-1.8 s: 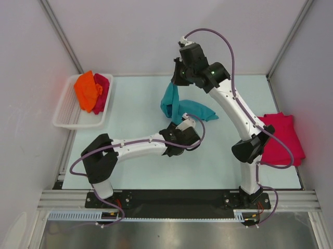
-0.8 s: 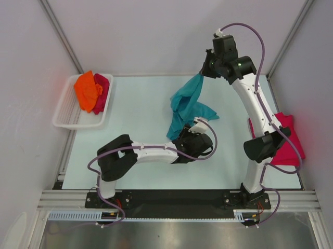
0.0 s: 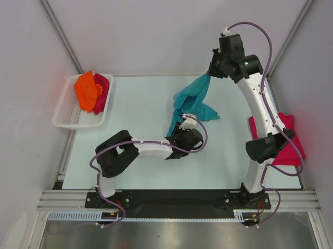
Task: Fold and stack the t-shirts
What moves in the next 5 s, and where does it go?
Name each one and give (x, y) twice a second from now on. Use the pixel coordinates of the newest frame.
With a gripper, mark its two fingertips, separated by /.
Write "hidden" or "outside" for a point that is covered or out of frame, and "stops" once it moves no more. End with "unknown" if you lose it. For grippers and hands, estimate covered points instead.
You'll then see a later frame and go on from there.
teal t-shirt: (193, 106) (195, 104) (195, 105) (195, 104) (196, 104) (195, 104) (195, 105) (197, 104) (200, 104) (207, 106) (216, 106)
robot's left gripper: (174, 130)/(180, 131) (179, 129)/(184, 130) (182, 130)/(183, 131) (182, 129)/(182, 129) (177, 128)/(186, 130) (185, 124)/(195, 126) (186, 127)/(196, 129) (185, 124)/(191, 125) (184, 124)/(184, 124) (179, 109)/(179, 109) (150, 100)/(150, 100)
robot's right gripper: (209, 73)/(209, 73) (212, 69)/(212, 69) (214, 72)/(214, 72) (215, 71)/(215, 71) (215, 72)/(215, 72) (215, 72)/(215, 72) (218, 74)/(218, 74) (219, 76)/(219, 76) (220, 77)/(220, 77) (240, 69)/(240, 69) (279, 67)/(279, 67)

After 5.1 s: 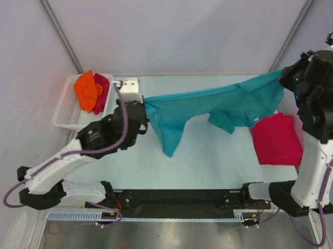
teal t-shirt: (219, 106) (204, 121) (195, 115) (126, 137) (89, 145) (146, 142) (154, 135) (147, 138) (145, 141) stops
robot's left gripper: (141, 101)/(141, 101) (121, 108)/(121, 108) (110, 102)/(110, 102) (65, 103)/(65, 103) (96, 96)/(96, 96) (171, 98)/(171, 98) (124, 83)/(124, 83) (126, 91)/(126, 91) (127, 98)/(127, 98) (126, 103)/(126, 103) (127, 107)/(127, 107)
robot's right gripper: (288, 69)/(288, 69) (295, 77)/(295, 77) (299, 72)/(299, 72) (331, 78)/(331, 78) (299, 72)/(299, 72) (303, 73)/(303, 73) (281, 70)/(281, 70) (194, 129)/(194, 129) (173, 159)/(176, 159) (162, 152)/(167, 152) (149, 151)/(155, 150)

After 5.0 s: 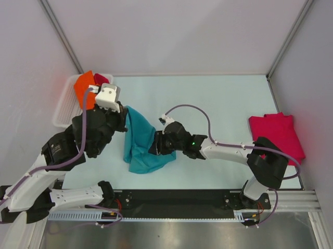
teal t-shirt: (146, 144) (145, 144) (144, 144) (143, 144) (142, 143) (142, 142) (143, 140) (141, 134) (157, 118) (166, 110) (170, 108)
robot's left gripper: (127, 107)/(127, 107) (126, 106)/(126, 106) (127, 107)/(127, 107) (124, 106)/(124, 106) (121, 106)/(121, 106) (117, 107)/(117, 107) (89, 116)/(89, 116) (62, 112)/(62, 112) (71, 102)/(71, 102) (73, 103)/(73, 103) (74, 100)/(74, 100)
robot's right gripper: (149, 151)/(154, 150) (143, 156)/(148, 155) (139, 161)/(143, 159) (140, 163)/(144, 161) (141, 165)/(145, 164) (153, 158)/(153, 158) (208, 130)/(208, 130) (225, 108)/(225, 108) (249, 80)/(249, 80) (265, 68)/(265, 68) (273, 58)/(273, 58)

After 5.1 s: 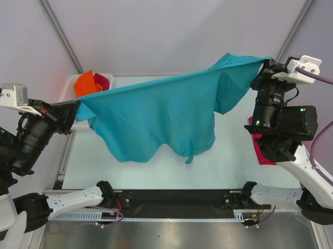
teal t-shirt: (170, 108) (180, 106) (170, 117) (171, 118) (170, 110) (181, 115) (182, 116) (182, 116) (182, 116) (182, 117) (181, 118)
robot's left gripper: (73, 100)/(73, 100) (89, 97)/(89, 97) (100, 102)/(100, 102) (117, 97)/(117, 97) (118, 81)/(120, 80) (97, 89)/(113, 83) (103, 106)/(120, 101) (108, 107)/(125, 103) stops
robot's right gripper: (274, 56)/(274, 56) (280, 54)/(280, 54) (244, 75)/(244, 75) (237, 80)/(237, 80) (227, 68)/(227, 68) (227, 70)/(239, 74) (223, 101)/(233, 105) (221, 116)/(229, 119) (215, 122)/(222, 125) (217, 122)/(217, 122) (229, 115)/(229, 115)

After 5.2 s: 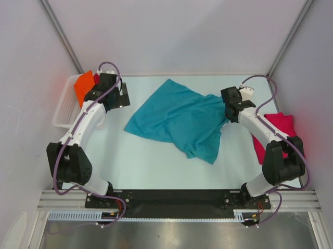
teal t-shirt: (181, 119) (189, 122) (189, 122) (189, 122) (189, 122) (189, 122) (187, 123) (187, 123) (187, 123) (187, 124) (184, 127)
robot's left gripper: (107, 106)/(126, 103) (109, 107)/(127, 103) (113, 116)/(129, 112) (123, 124)/(137, 121) (129, 126)/(140, 122) (132, 126)/(137, 124) (126, 133)/(136, 130) (122, 136)/(135, 132) (130, 133)/(131, 133) (128, 133)/(128, 133) (124, 144)/(124, 144)
robot's right gripper: (236, 117)/(236, 117) (238, 116)/(243, 118) (223, 115)/(228, 116) (221, 118)/(226, 120) (225, 117)/(230, 118) (226, 118)/(231, 119) (230, 115)/(234, 116) (230, 115)/(234, 116) (231, 115)/(234, 116) (230, 114)/(231, 114) (219, 120)/(221, 120)

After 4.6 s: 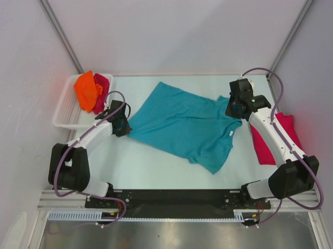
teal t-shirt: (187, 124) (184, 128) (181, 131) (178, 133) stops
robot's left gripper: (127, 134)/(127, 134) (123, 146)/(123, 146) (124, 151)/(124, 151) (116, 159)/(130, 151) (115, 161)/(131, 152) (116, 158)/(132, 149) (116, 156)/(132, 147) (115, 155)/(132, 146) (116, 154)/(132, 146) stops
robot's right gripper: (229, 114)/(231, 114) (217, 122)/(220, 123) (204, 172)/(209, 173) (195, 176)/(200, 176) (191, 172)/(195, 172) (191, 167)/(194, 167) (194, 169)/(198, 168) (188, 175)/(191, 173) (196, 174)/(196, 174) (195, 169)/(195, 169) (192, 158)/(192, 158)

